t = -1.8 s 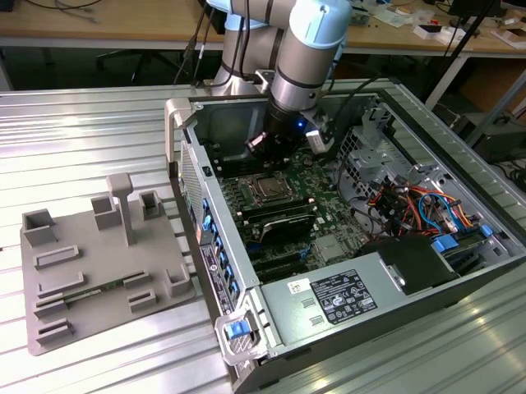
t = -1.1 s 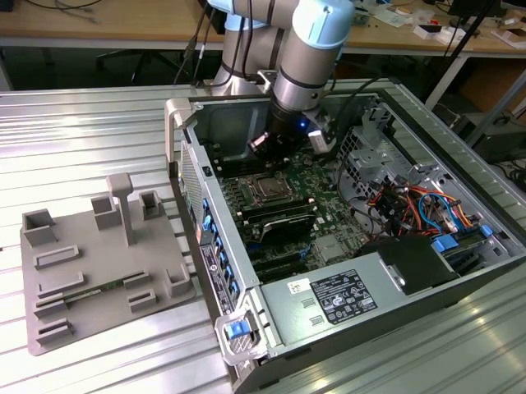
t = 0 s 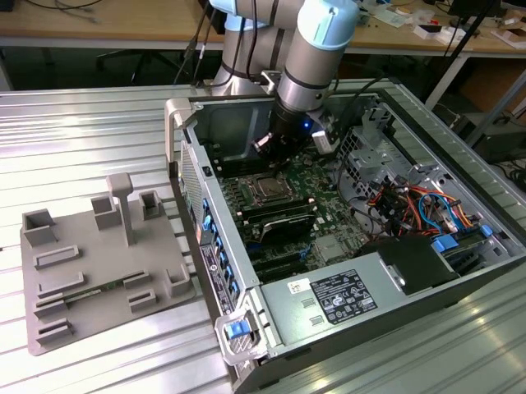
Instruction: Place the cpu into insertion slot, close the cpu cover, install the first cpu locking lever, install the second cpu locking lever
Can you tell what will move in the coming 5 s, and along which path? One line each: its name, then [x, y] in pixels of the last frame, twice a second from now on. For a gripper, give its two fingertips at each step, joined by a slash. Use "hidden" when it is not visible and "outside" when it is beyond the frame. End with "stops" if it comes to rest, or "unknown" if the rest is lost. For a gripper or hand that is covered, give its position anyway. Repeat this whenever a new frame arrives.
gripper: [275, 169]/[275, 169] [276, 169]/[275, 169] [276, 170]/[276, 170] [277, 170]/[277, 170] [278, 170]/[277, 170] [278, 170]/[278, 170] [279, 167]/[278, 167] [276, 167]/[275, 167] [269, 168]/[268, 168] [264, 168]/[263, 168] [258, 167]/[258, 167]

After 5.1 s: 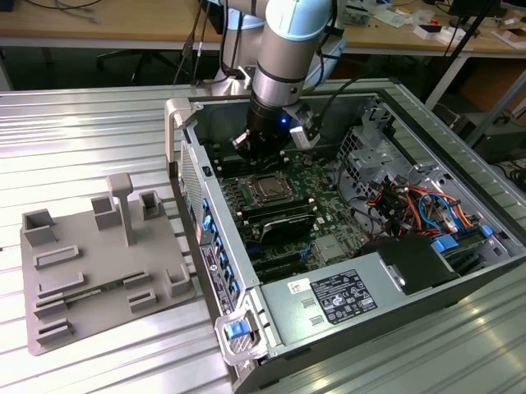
gripper: [258, 167]/[257, 167] [258, 166]/[258, 167] [261, 166]/[261, 166] [264, 166]/[263, 166] [267, 165]/[267, 165] [271, 165]/[270, 165] [271, 165]/[271, 165] stops

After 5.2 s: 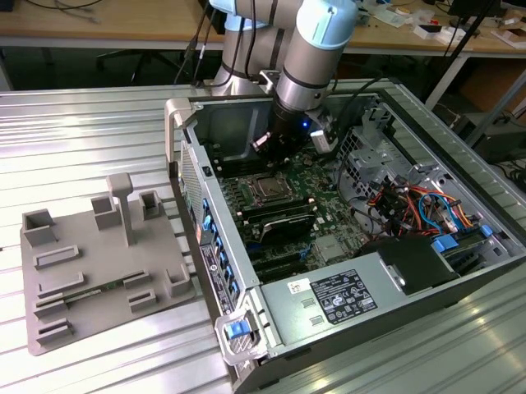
gripper: [273, 168]/[273, 169] [273, 169]/[273, 169] [272, 167]/[272, 167] [273, 163]/[273, 163] [276, 160]/[276, 160] [283, 172]/[283, 172] [287, 173]/[287, 173] [290, 166]/[289, 166] [292, 159]/[292, 159] stops

